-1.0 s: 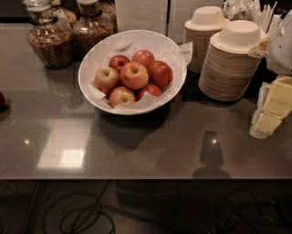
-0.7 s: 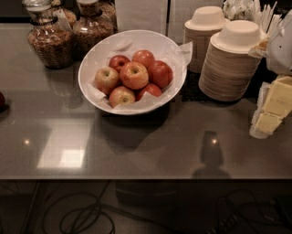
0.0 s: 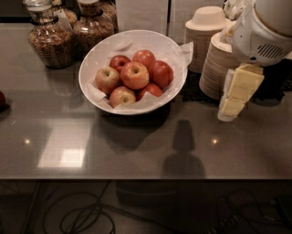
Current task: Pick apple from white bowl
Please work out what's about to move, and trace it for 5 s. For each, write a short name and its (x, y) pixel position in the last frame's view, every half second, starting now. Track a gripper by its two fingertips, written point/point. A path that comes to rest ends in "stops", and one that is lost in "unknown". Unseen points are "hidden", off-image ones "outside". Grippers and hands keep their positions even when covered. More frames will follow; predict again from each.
red-yellow apple: (134, 75) (134, 75) (134, 75) (134, 75) (134, 75) (134, 75) (134, 75) (134, 74) (134, 73) (142, 61) (151, 49)
robot gripper: (225, 118)/(222, 39) (198, 107)/(193, 31) (196, 107)/(192, 32) (166, 100)/(171, 37) (143, 92)/(155, 37) (133, 96)/(145, 42) (127, 99)/(138, 48) (124, 96)/(134, 57) (123, 93)/(133, 59) (132, 80)/(139, 48) (141, 67)/(145, 36)

